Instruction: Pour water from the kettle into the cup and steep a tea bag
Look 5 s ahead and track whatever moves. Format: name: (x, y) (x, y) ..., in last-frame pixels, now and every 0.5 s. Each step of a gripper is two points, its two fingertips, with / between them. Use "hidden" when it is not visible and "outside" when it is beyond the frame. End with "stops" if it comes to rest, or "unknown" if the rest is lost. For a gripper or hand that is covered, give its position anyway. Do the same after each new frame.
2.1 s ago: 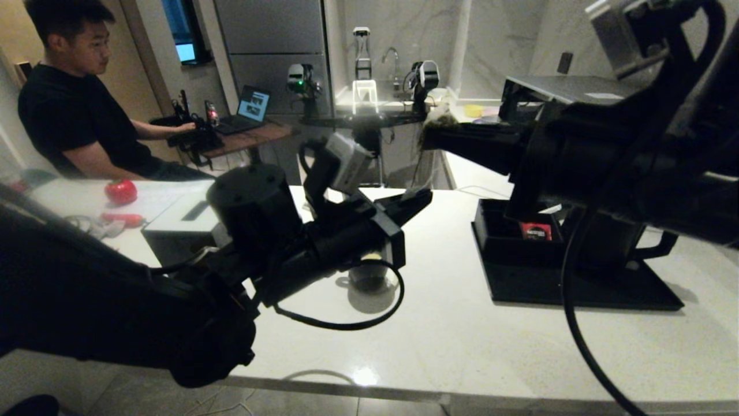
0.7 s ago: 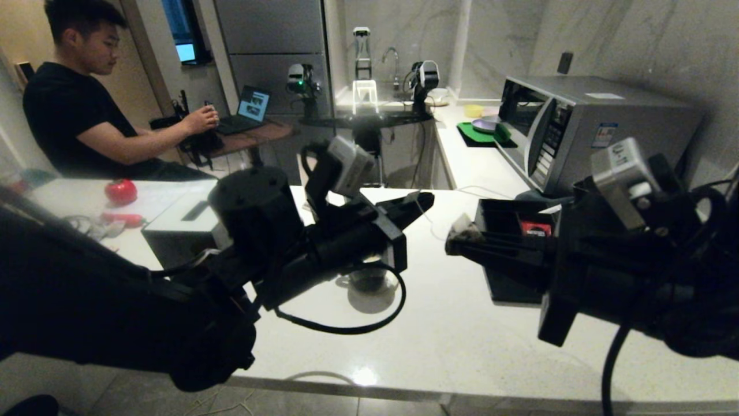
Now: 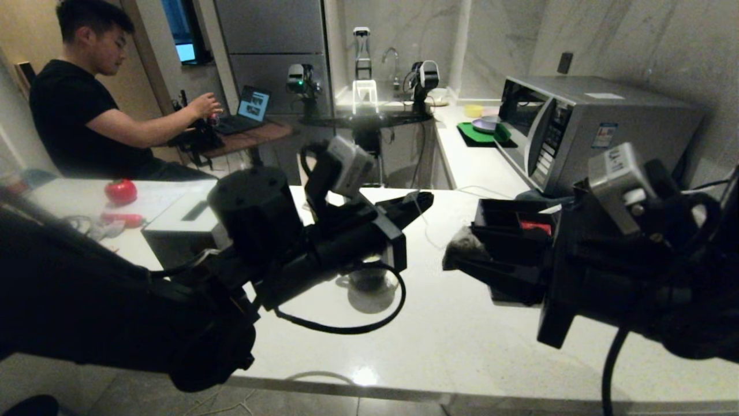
tea bag: (464, 243) (434, 281) (442, 322) (398, 244) (385, 259) (394, 251) (396, 264) (400, 245) (376, 264) (358, 276) (370, 274)
robot's left gripper: (430, 196)/(431, 197) (429, 195)/(430, 196) (426, 193)/(428, 194) (420, 189)/(421, 190) (410, 185)/(412, 185) (399, 178)/(400, 178) (397, 178)/(399, 178) stops
robot's right gripper: (449, 252)/(463, 230) (442, 271)/(471, 223) (444, 276)/(480, 217) (453, 263)/(498, 209) (459, 251)/(509, 204) (474, 223)/(534, 195) (499, 208)/(551, 196) (547, 193)/(548, 193) (599, 177)/(600, 177) (663, 182)/(665, 182) (722, 203)/(724, 203)

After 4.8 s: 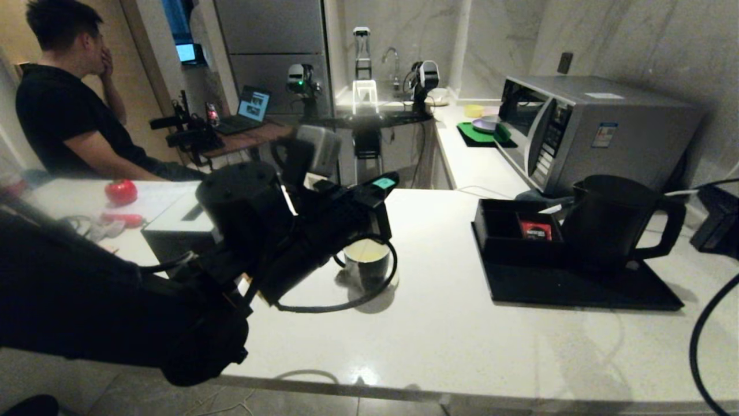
tea bag: (350, 277) (398, 268) (403, 250) (394, 254) (385, 258) (377, 260) (371, 257) stops
robot's left gripper: (394, 177)/(395, 177) (387, 174)/(389, 174) (383, 174)/(384, 174) (386, 180)/(387, 180) (391, 183)/(393, 183) (393, 187)/(394, 187) (387, 186)/(389, 186) (381, 178)/(383, 178) (376, 174)/(377, 174) (376, 182)/(377, 182) (374, 184)/(375, 184)
robot's right gripper: (700, 193)/(702, 193) (734, 224)/(736, 224) (735, 266)/(737, 266) (720, 322)/(722, 321) (724, 377)/(725, 376) outside outside outside stops

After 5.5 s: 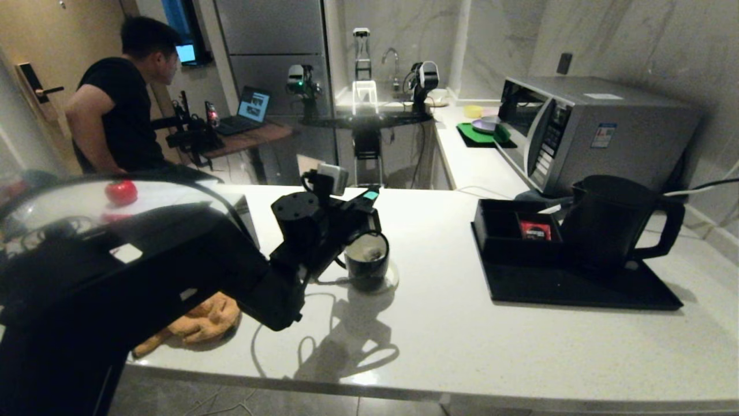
tea bag: (372, 254) (370, 247) (367, 237) (365, 239) (365, 244) (365, 248) (364, 248) (363, 240) (363, 240) (363, 244) (365, 251)
robot's left gripper: (373, 190)/(374, 190) (371, 176)/(372, 177) (366, 160)/(367, 160) (365, 166)/(366, 166) (368, 180)/(369, 180) (368, 190)/(369, 190) (368, 191)/(369, 191) (366, 175)/(367, 175) (361, 159)/(362, 159) (362, 174)/(363, 175) (366, 192)/(367, 192)

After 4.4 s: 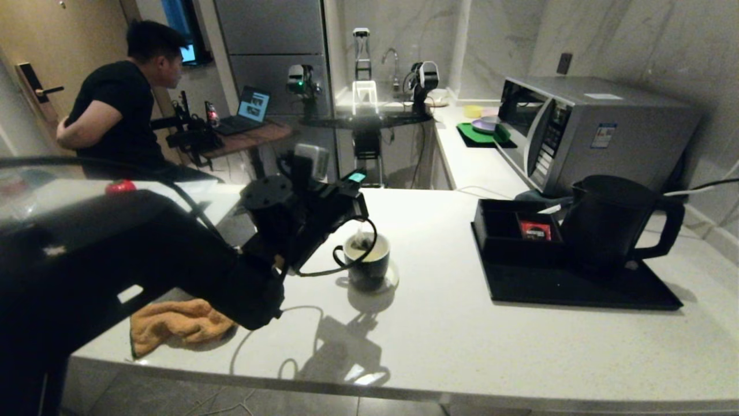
tea bag: (363, 243) (365, 250) (367, 253) (369, 255) (368, 250) (364, 244) (357, 239) (351, 233) (338, 227) (310, 216) (283, 207)
robot's left gripper: (361, 171)/(362, 171) (365, 189)/(367, 189) (369, 199)/(370, 199) (369, 195)/(371, 195) (365, 179)/(366, 179) (360, 165)/(361, 165) (356, 158)/(357, 158) (351, 150)/(353, 150) (330, 140)/(331, 140) (300, 130)/(302, 130) (271, 125)/(272, 125)

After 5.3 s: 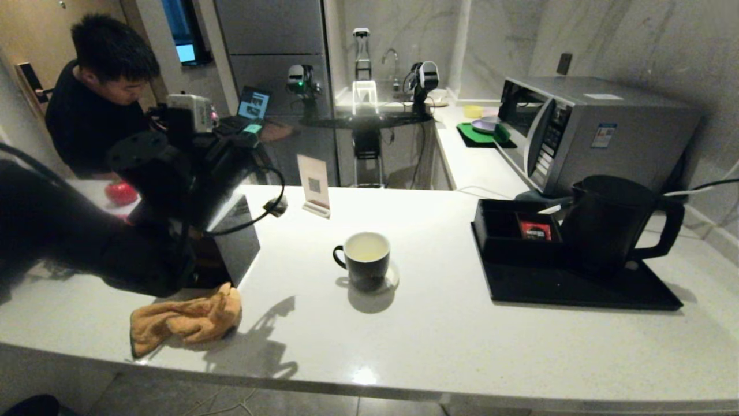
tea bag: (276, 207) (255, 201) (230, 194) (207, 197) (198, 203) (195, 209) (193, 211) stops
robot's left gripper: (256, 123)/(258, 123) (232, 115)/(233, 115) (204, 110)/(205, 110) (182, 110)/(183, 110) (166, 115)/(167, 114) (152, 122)/(154, 122) (158, 132)/(159, 132) (160, 141)/(161, 140) (164, 149)/(166, 148) (163, 148)/(164, 148) (160, 141)/(161, 141)

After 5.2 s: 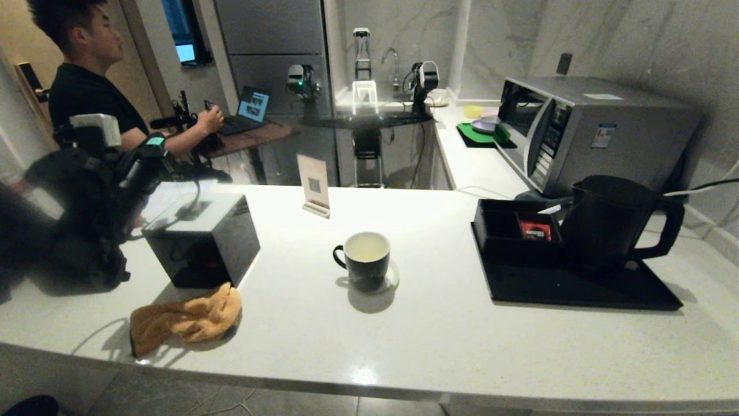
tea bag: (189, 211) (189, 211) (189, 211) (189, 211) (189, 210) (186, 210) (188, 213) (187, 212) (184, 207) (177, 203) (177, 198)
robot's left gripper: (159, 138)/(160, 138) (159, 138)/(160, 137) (159, 138)/(161, 138) (160, 136)/(161, 136) (156, 135)/(157, 134) (156, 138)/(157, 138) (165, 149)/(167, 148) (155, 143)/(157, 143) (148, 134)/(149, 134) (141, 132)/(143, 132) (142, 125)/(144, 125)

